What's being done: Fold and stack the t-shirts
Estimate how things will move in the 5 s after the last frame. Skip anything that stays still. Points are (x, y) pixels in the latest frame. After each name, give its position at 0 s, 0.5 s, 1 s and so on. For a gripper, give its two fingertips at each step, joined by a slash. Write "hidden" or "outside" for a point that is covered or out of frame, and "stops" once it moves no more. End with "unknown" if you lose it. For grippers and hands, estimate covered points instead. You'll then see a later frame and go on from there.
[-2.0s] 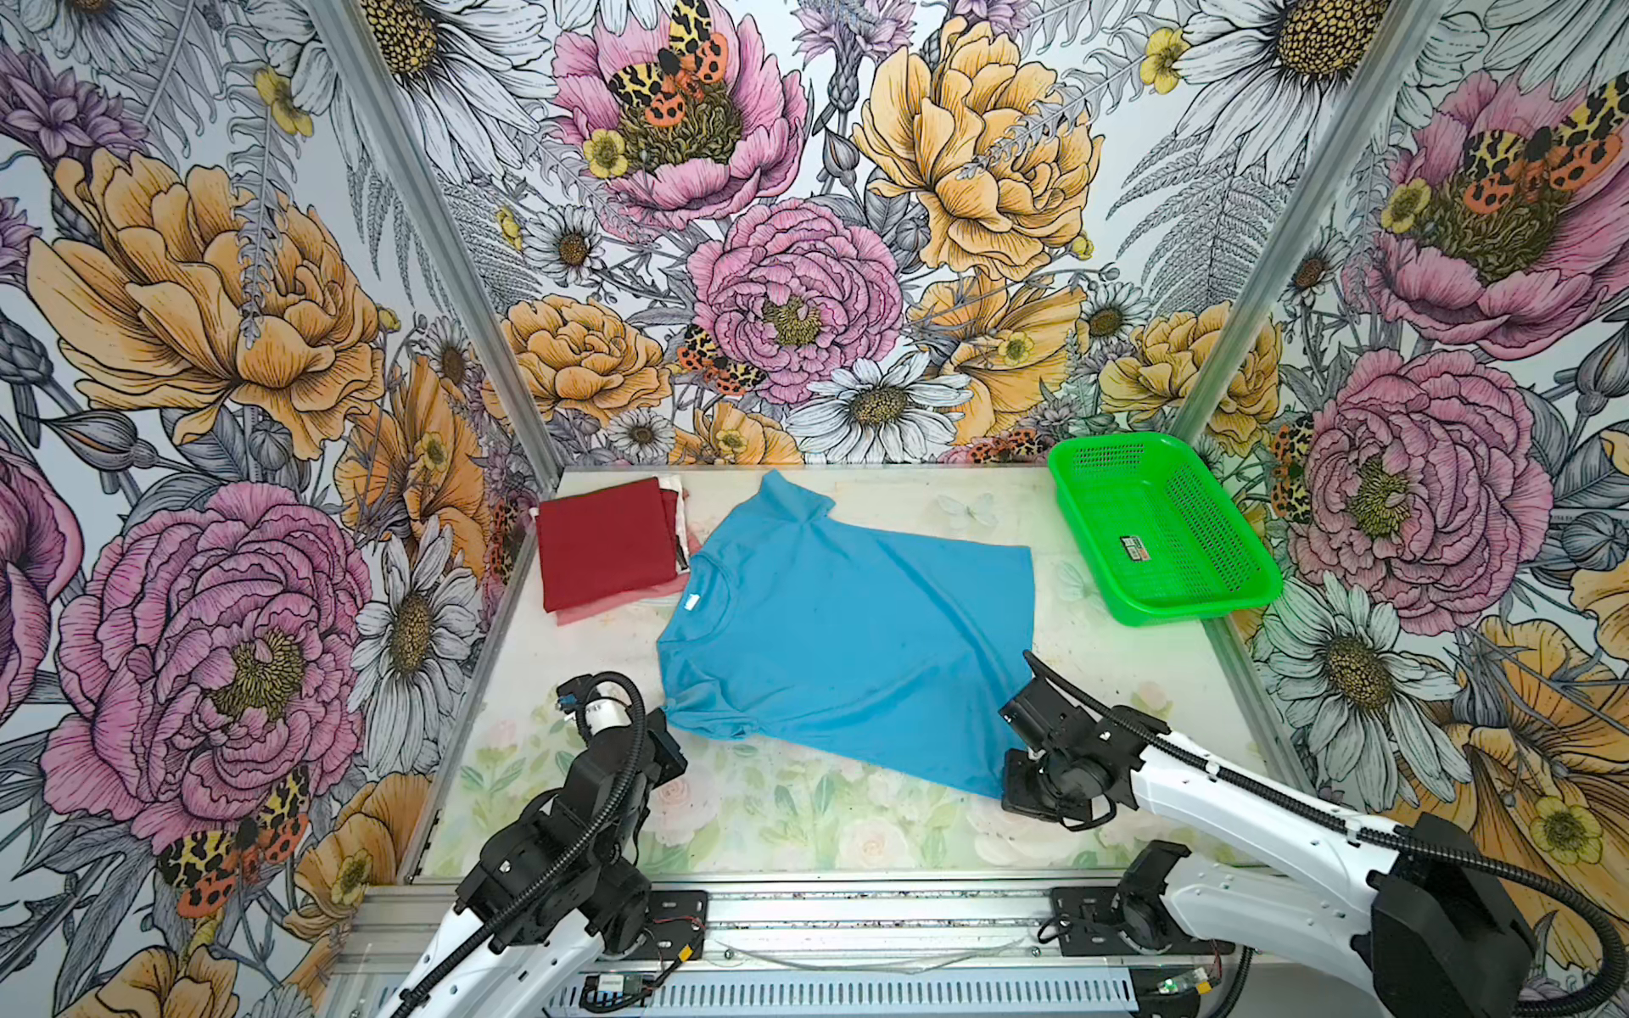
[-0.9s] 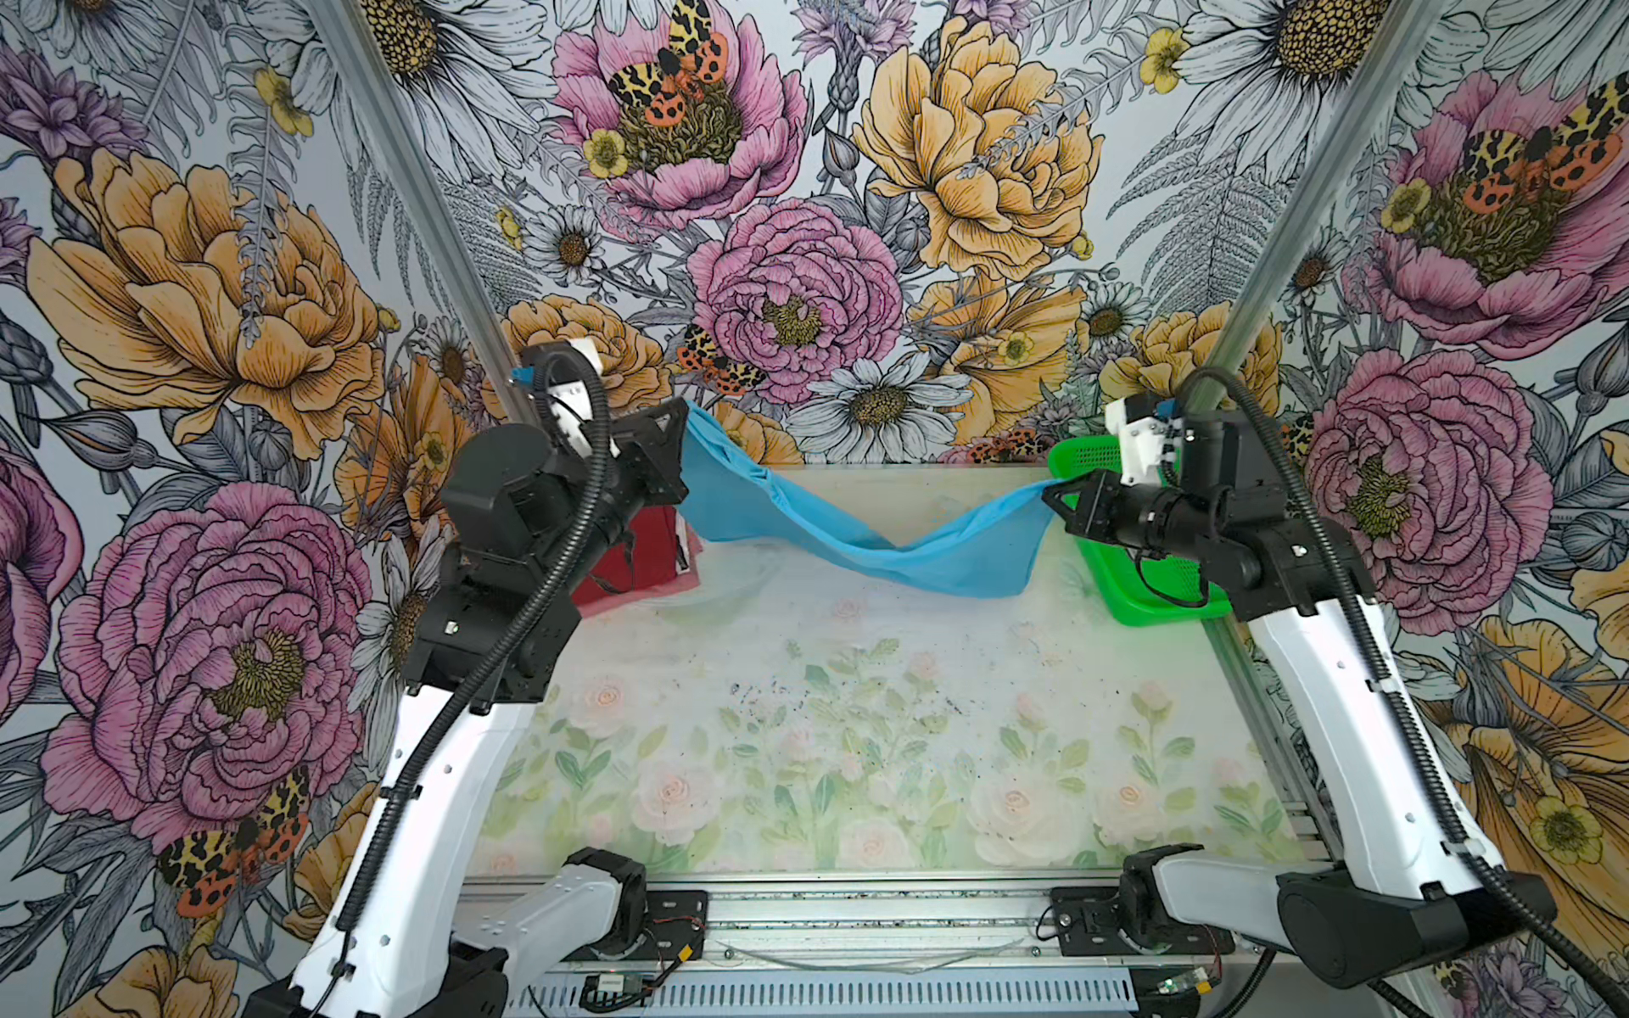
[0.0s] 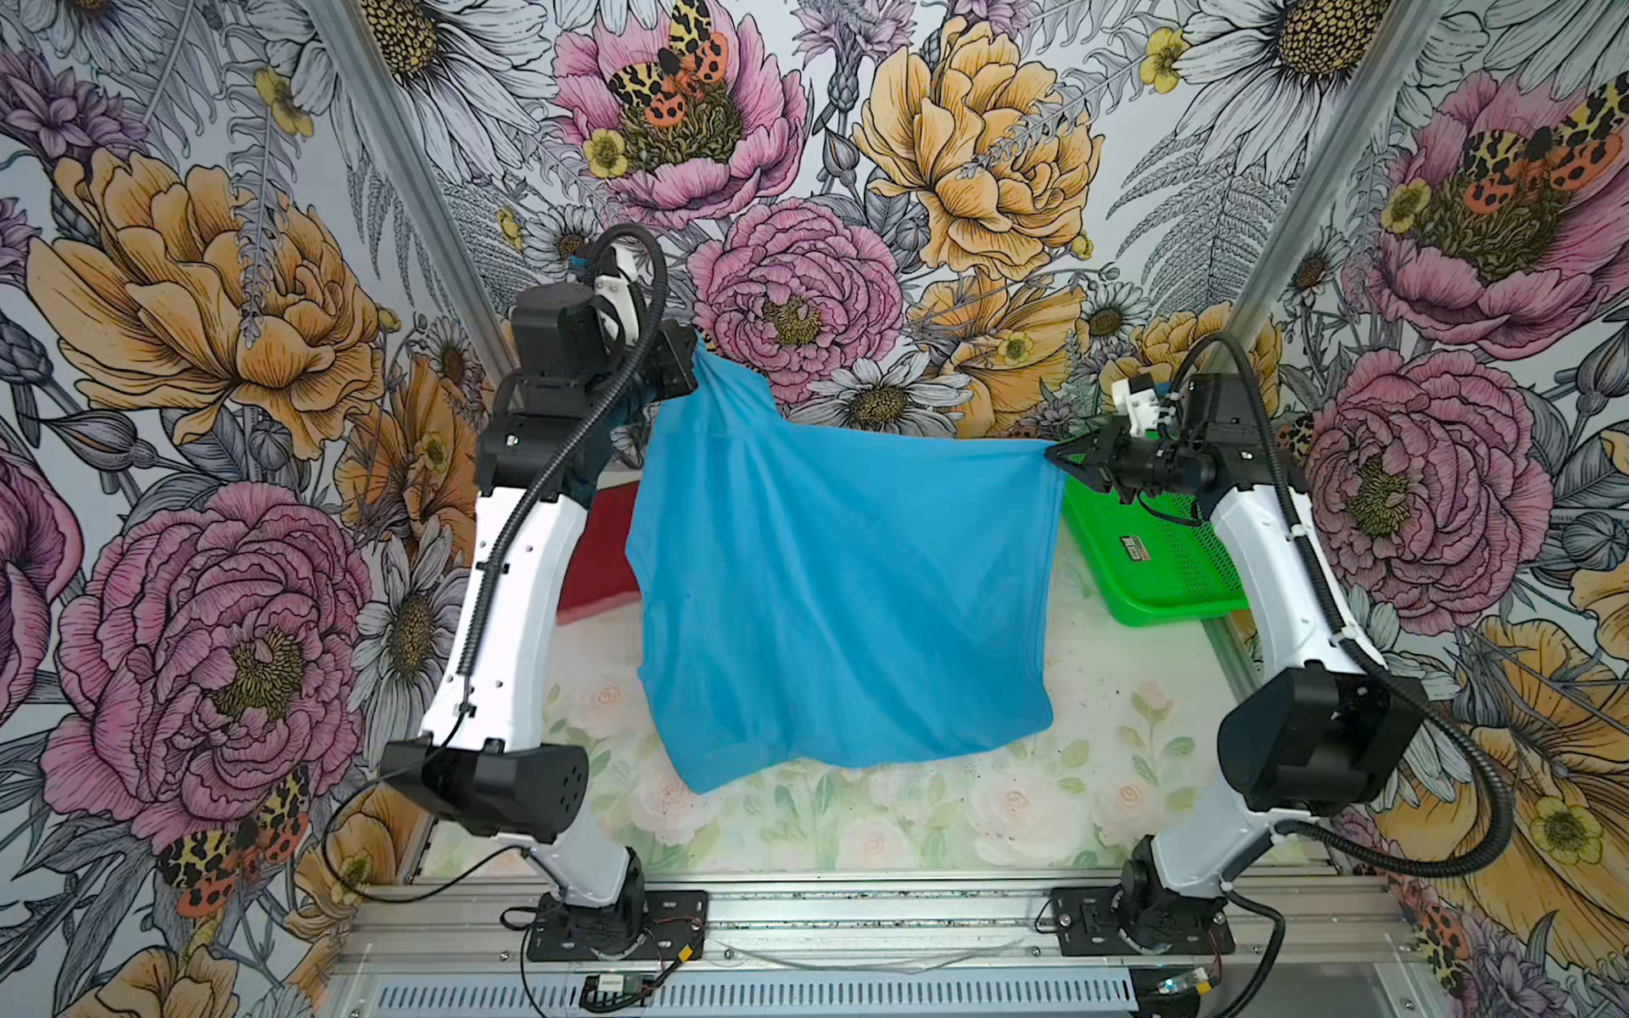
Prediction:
blue t-shirt: (840, 590) (871, 417) (871, 585) (871, 652) (872, 650) (871, 639) stops
robot's left gripper: (690, 332)/(692, 331) (649, 308)/(651, 308) (721, 653)/(722, 653) (721, 692)/(723, 692) (725, 646)/(726, 646) (766, 583)/(768, 582) (773, 577)/(775, 577) (779, 562)/(780, 561) (724, 554)/(780, 538) (668, 673)/(716, 647) (679, 680)/(698, 666)
robot's right gripper: (1049, 451)/(1050, 452) (1131, 378)/(1132, 379) (1039, 679)/(1040, 681) (1015, 747)/(1016, 748) (1037, 721)/(1038, 722) (1045, 703)/(1046, 704) (1042, 689)/(1043, 690) (1042, 684)/(1048, 688) (994, 653)/(1048, 680) (973, 690)/(1030, 713) (973, 698)/(1030, 721)

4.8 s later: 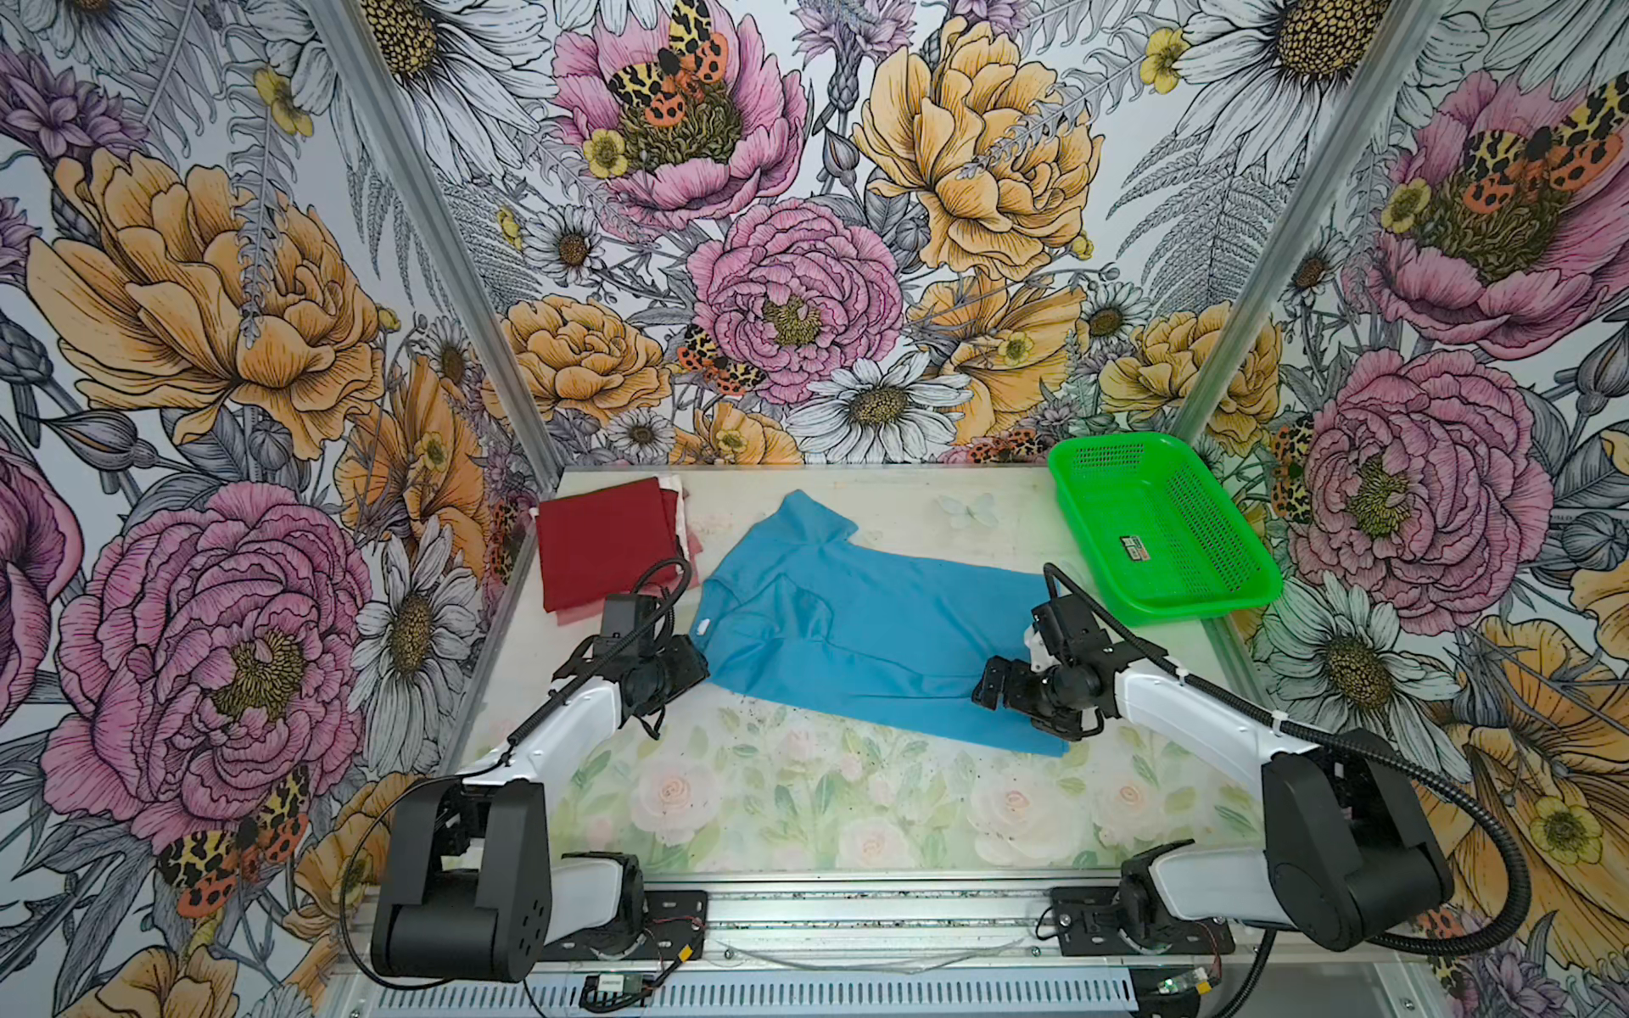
blue t-shirt: (871, 636) (871, 636) (867, 639) (865, 641) (865, 641) (863, 641) (863, 639) (866, 644) (863, 665) stops
robot's left gripper: (675, 682)/(705, 662) (691, 672)/(692, 671) (671, 675)/(672, 674) (646, 673)/(703, 639) (693, 673)/(749, 649) (701, 661)/(757, 638) (735, 659)/(789, 637) (724, 702)/(777, 674) (702, 682)/(758, 652) (726, 561)/(771, 544) (729, 539)/(768, 526)
robot's right gripper: (974, 697)/(1032, 720) (969, 704)/(1027, 728) (977, 699)/(1037, 724) (1029, 686)/(1095, 712) (1037, 684)/(1076, 694) (1036, 659)/(1078, 664) (966, 630)/(1024, 632) (925, 696)/(983, 694) (931, 707)/(992, 710) (983, 583)/(1032, 593) (1021, 568)/(1043, 573)

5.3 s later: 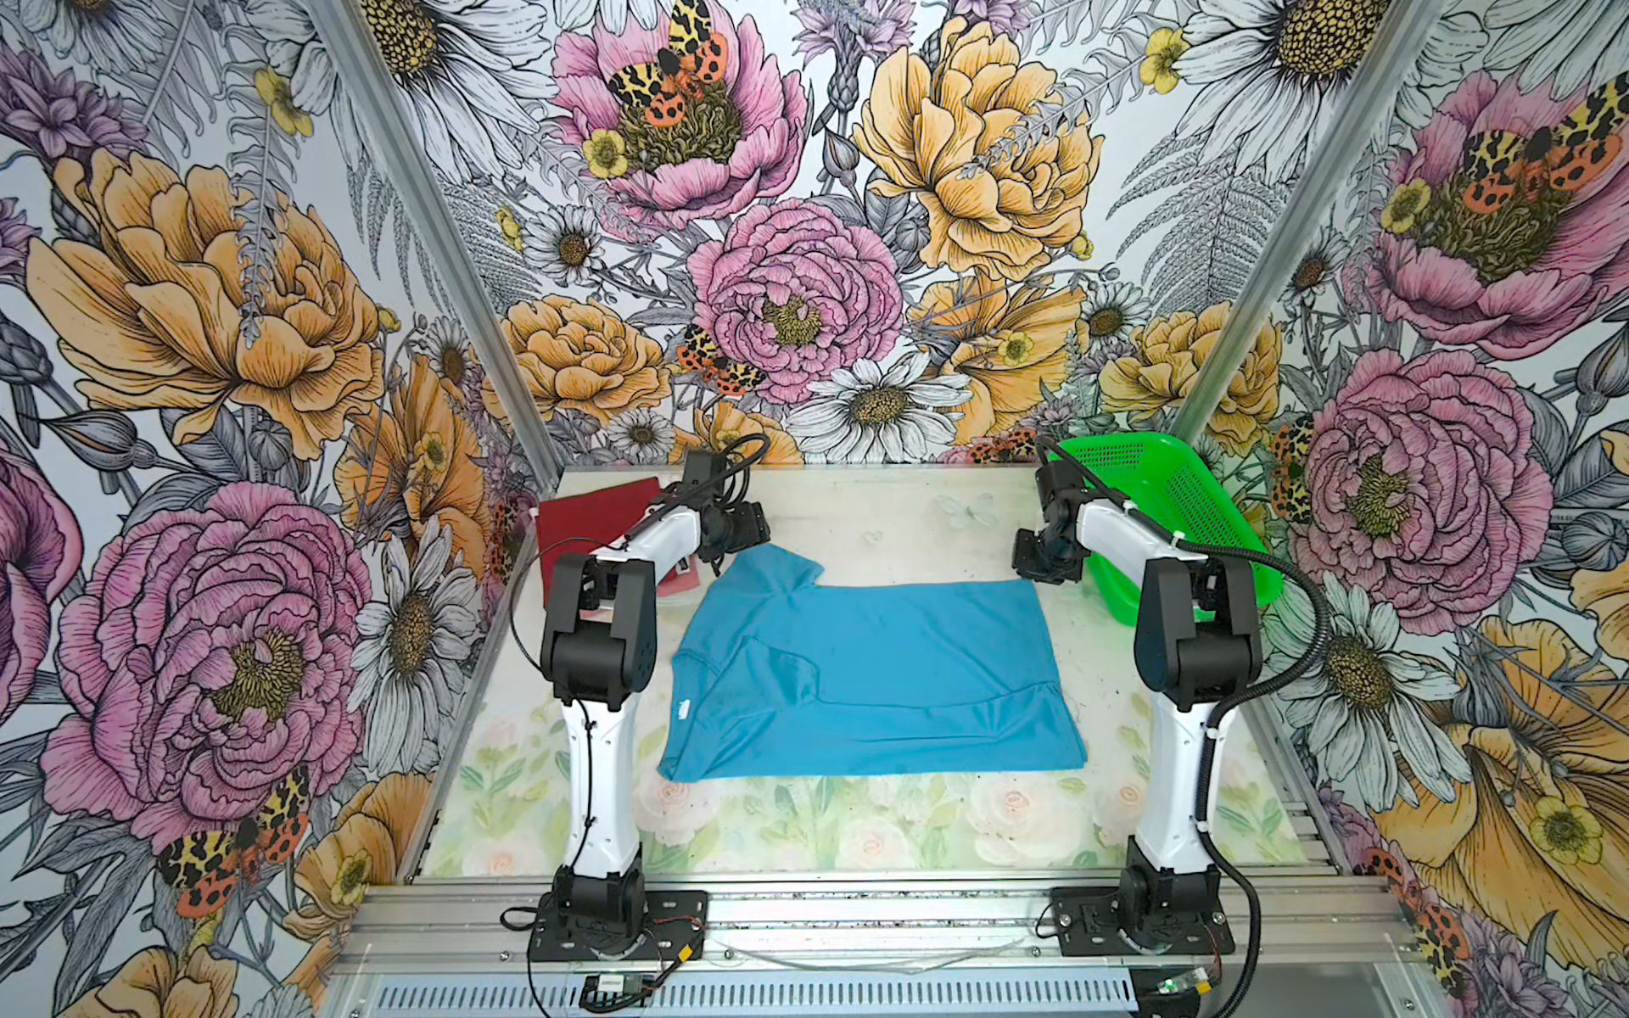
blue t-shirt: (860, 674) (860, 674) (860, 674) (860, 673) (860, 671) (863, 683) (871, 704) stops
robot's left gripper: (732, 542)/(769, 529) (742, 535)/(771, 525) (750, 536)/(766, 531) (755, 539)/(757, 538) (741, 524)/(742, 523) (719, 564)/(720, 564) (711, 654)/(712, 654) (703, 686)/(704, 686) (685, 694)/(710, 684) (676, 697)/(734, 671) (718, 728)/(773, 701)
robot's right gripper: (1025, 573)/(1036, 576) (1030, 579)/(1031, 579) (1029, 577)/(1030, 577) (1027, 571)/(1028, 571) (1031, 574)/(1033, 575) (1048, 622)/(1050, 622) (1058, 673)/(1060, 674) (1069, 685)/(1071, 686) (1055, 674)/(1090, 687) (1007, 665)/(1070, 680) (966, 696)/(1028, 701)

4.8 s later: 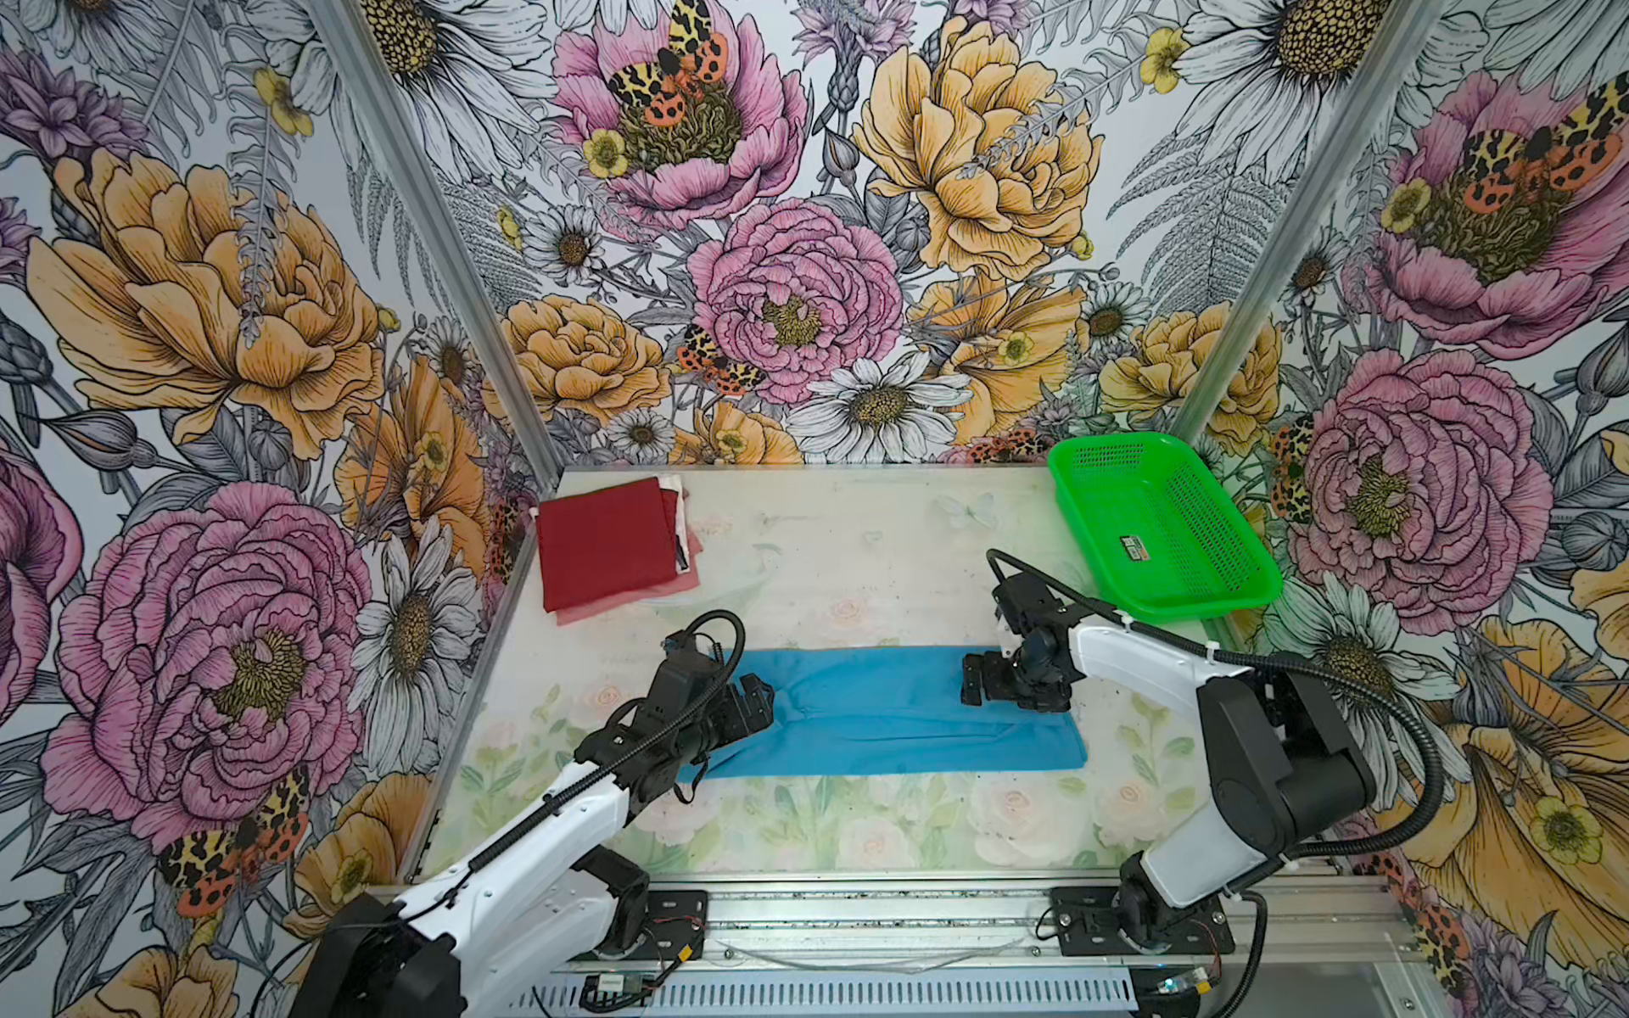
blue t-shirt: (873, 710) (891, 702) (881, 687) (853, 672) (848, 669) (848, 669) (849, 672) (858, 688) stops
robot's left gripper: (714, 716)/(770, 692) (739, 678)/(789, 650) (825, 569)/(868, 550) (861, 544)/(902, 530) (800, 539)/(845, 523) (775, 739)/(823, 731) (739, 750)/(788, 734) (739, 760)/(787, 745) (763, 816)/(806, 810) (768, 852)/(801, 849) (780, 853)/(803, 852)
robot's right gripper: (966, 696)/(1027, 702) (959, 714)/(1022, 712) (866, 790)/(928, 783) (792, 755)/(845, 761) (865, 720)/(920, 728) (901, 750)/(926, 746) (887, 750)/(891, 749) (921, 844)/(924, 843) (923, 848)/(953, 839) (924, 851)/(950, 844) (921, 863)/(944, 855)

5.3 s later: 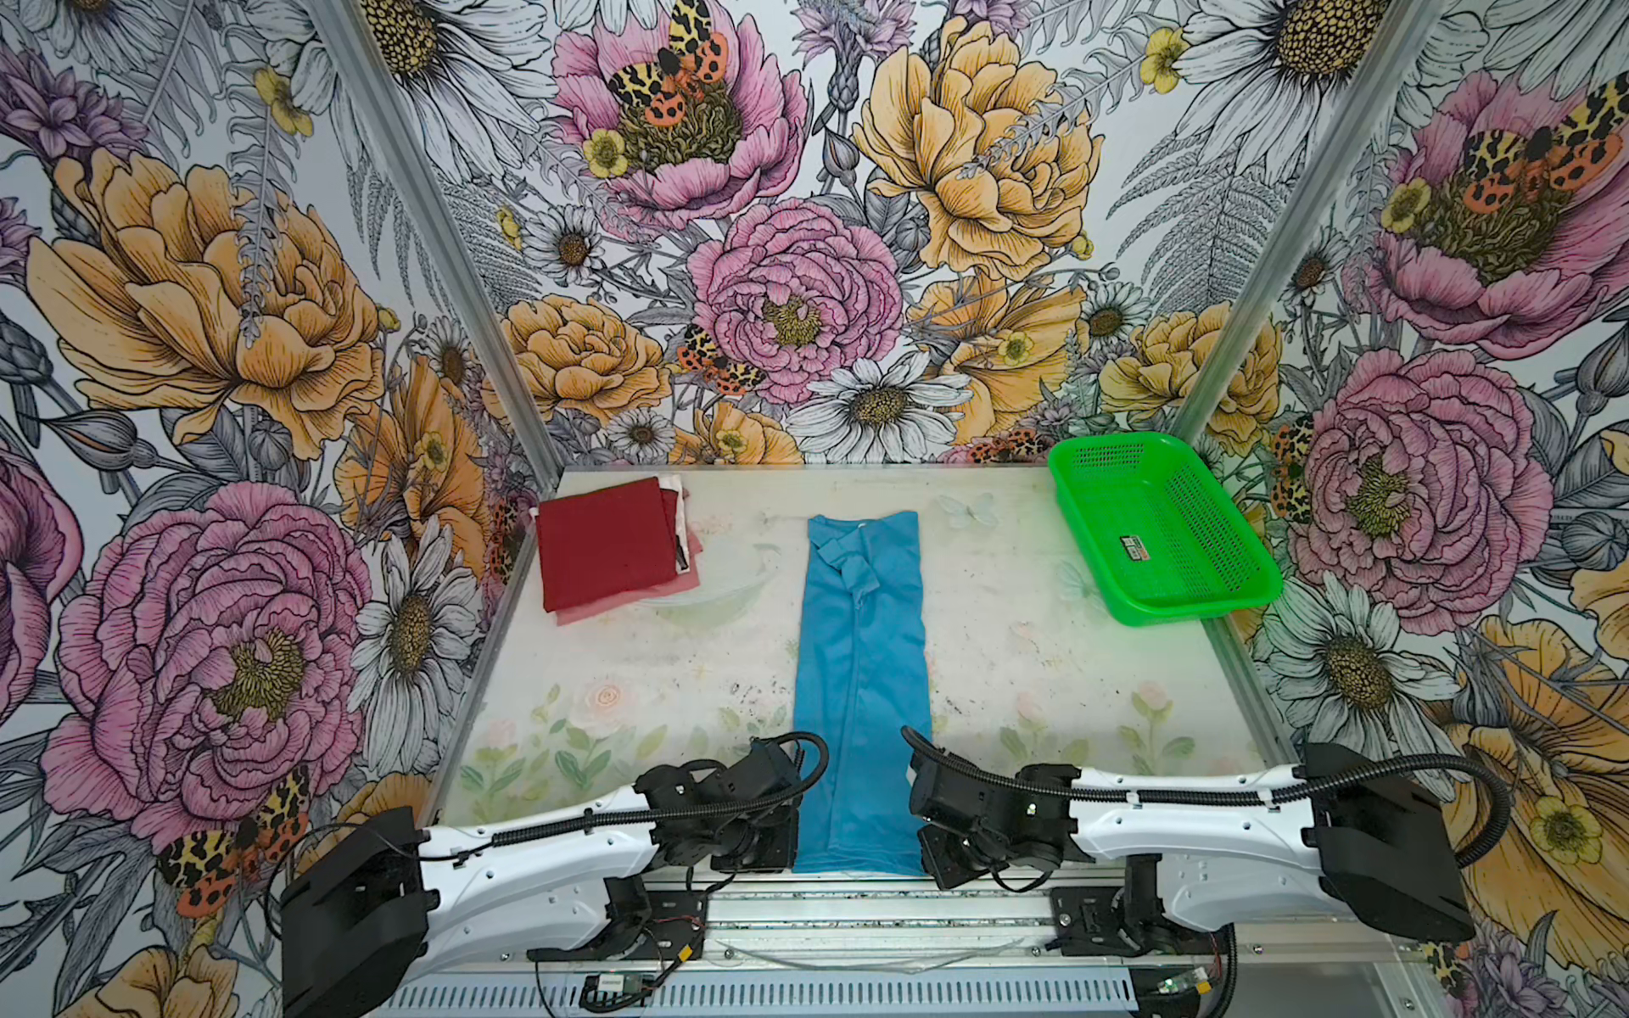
blue t-shirt: (863, 697) (865, 684) (864, 641) (862, 623) (861, 615) stops
robot's left gripper: (790, 855)/(795, 855) (803, 804)/(804, 804) (826, 678)/(828, 678) (814, 622)/(815, 622) (815, 607)/(816, 606) (791, 592)/(839, 576) (777, 617)/(825, 602) (797, 617)/(841, 604) (825, 596)/(865, 581) (794, 593)/(834, 576) (782, 688)/(817, 675)
robot's right gripper: (925, 866)/(935, 862) (928, 824)/(930, 824) (926, 684)/(928, 684) (920, 632)/(922, 632) (923, 619)/(924, 619) (914, 603)/(940, 608) (876, 604)/(903, 607) (882, 569)/(912, 574) (927, 604)/(965, 607) (920, 655)/(956, 655) (916, 700)/(939, 699)

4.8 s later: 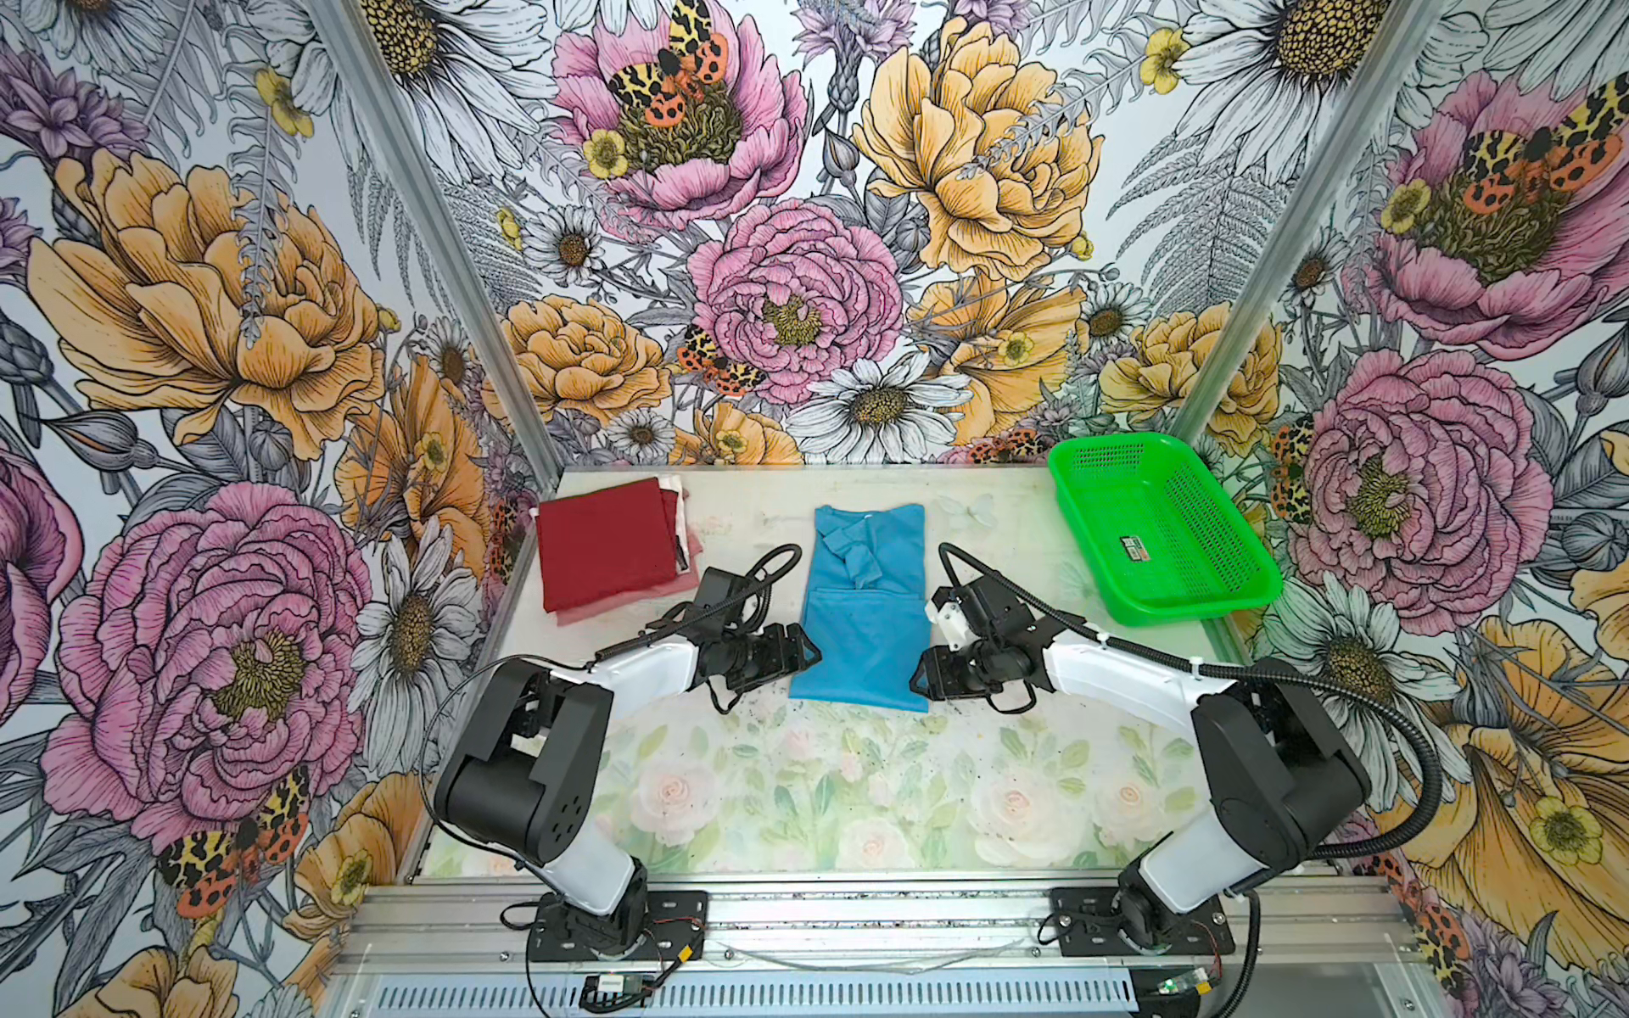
blue t-shirt: (863, 608) (863, 608) (861, 610) (868, 656) (875, 689) (881, 688) (893, 682) (895, 670) (894, 662) stops
robot's left gripper: (780, 670)/(820, 655) (792, 691)/(818, 684) (802, 701)/(803, 701) (806, 737)/(807, 737) (807, 749)/(808, 749) (809, 651)/(810, 651) (836, 615)/(837, 614) (827, 607)/(828, 607) (823, 606)/(824, 605) (811, 603)/(839, 592) (783, 594)/(825, 576)
robot's right gripper: (912, 684)/(938, 682) (916, 705)/(937, 704) (918, 703)/(920, 703) (931, 760)/(932, 760) (937, 768)/(939, 767) (943, 668)/(944, 668) (957, 646)/(959, 646) (946, 624)/(948, 625) (938, 611)/(939, 612) (925, 589)/(959, 601) (882, 604)/(915, 614)

